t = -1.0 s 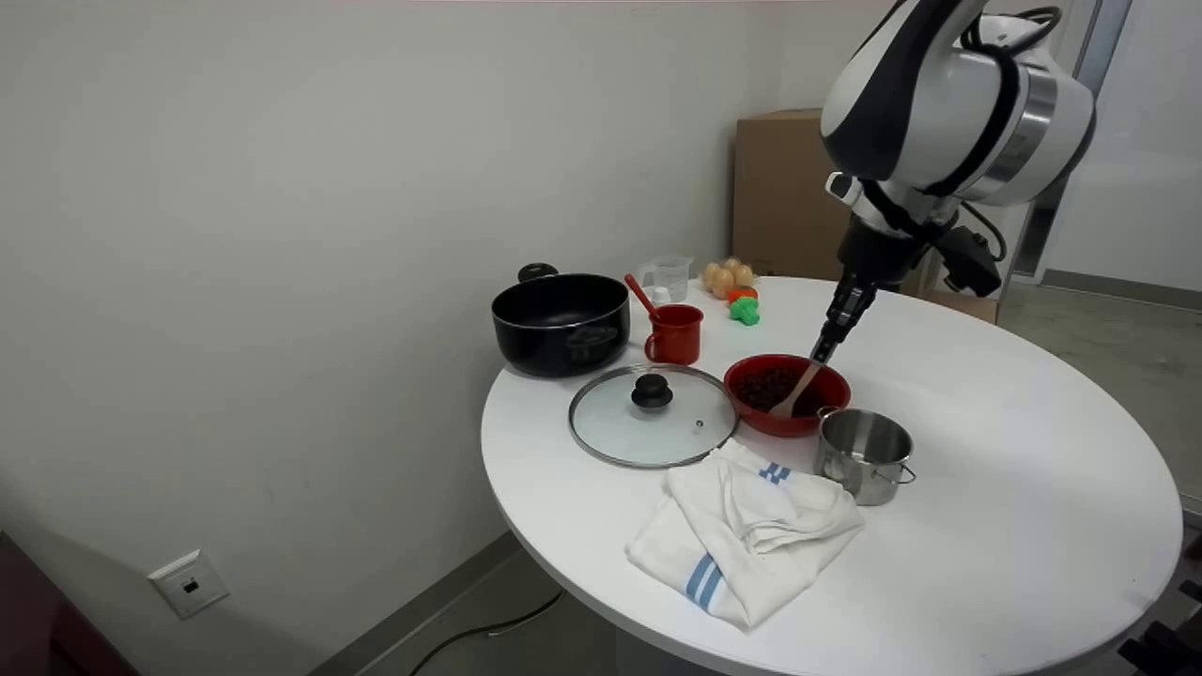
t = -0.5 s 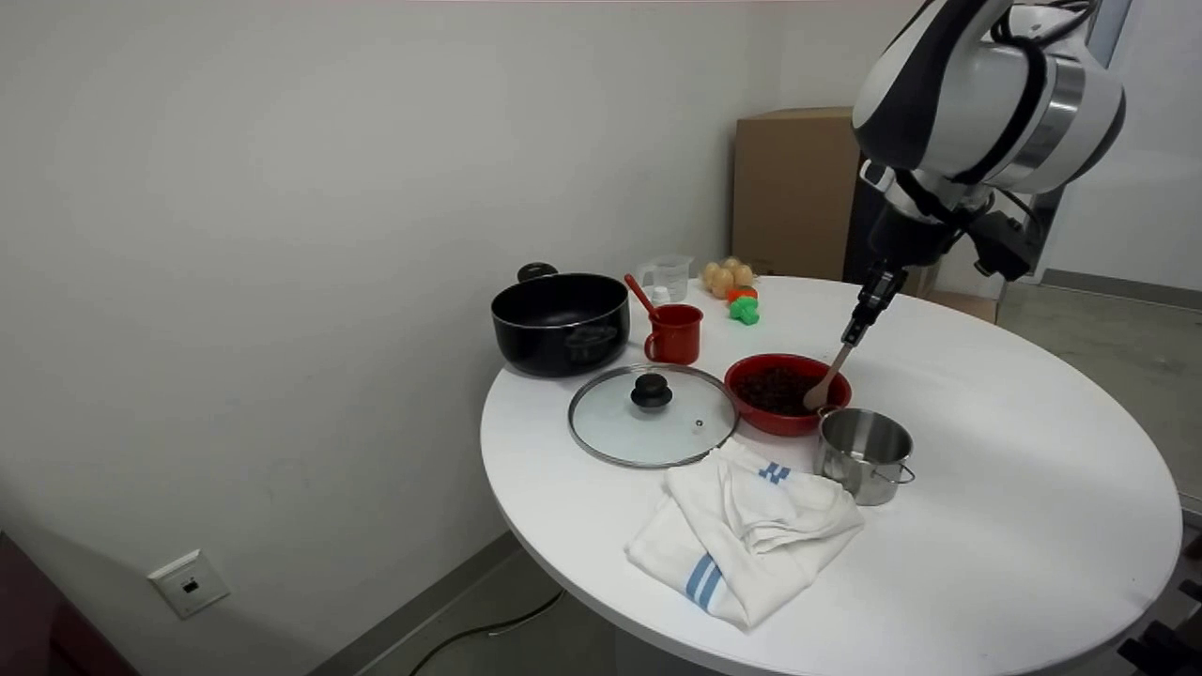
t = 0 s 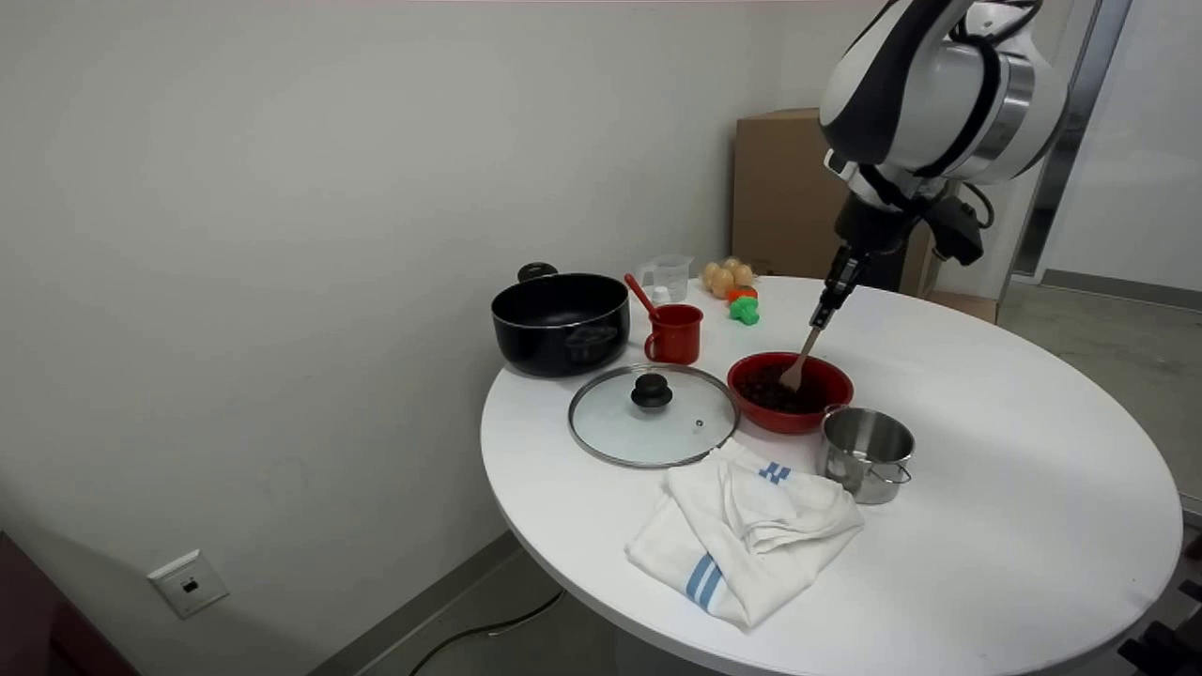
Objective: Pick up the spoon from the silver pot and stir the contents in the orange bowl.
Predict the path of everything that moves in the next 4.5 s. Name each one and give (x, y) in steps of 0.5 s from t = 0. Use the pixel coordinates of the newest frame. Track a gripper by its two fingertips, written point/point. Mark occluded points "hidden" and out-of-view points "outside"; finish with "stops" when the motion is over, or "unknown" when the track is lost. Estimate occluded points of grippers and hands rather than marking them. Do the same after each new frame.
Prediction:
wooden spoon: (802, 355) (776, 363) (750, 372) (745, 375) (766, 367) (759, 360) (742, 363) (740, 375) (743, 391) (744, 406)
red-orange bowl with dark contents: (789, 392) (771, 392) (754, 392) (742, 392) stops
glass lid with black knob: (652, 415) (637, 416) (622, 418) (612, 419) stops
gripper: (818, 327)/(818, 328) (776, 330)/(776, 332) (738, 348)/(738, 350) (762, 354)/(761, 355) (792, 336)/(791, 337) (771, 327)/(771, 328) (754, 331)/(754, 333) (752, 338)/(752, 340) (750, 350)/(755, 372) (762, 332)/(771, 369)

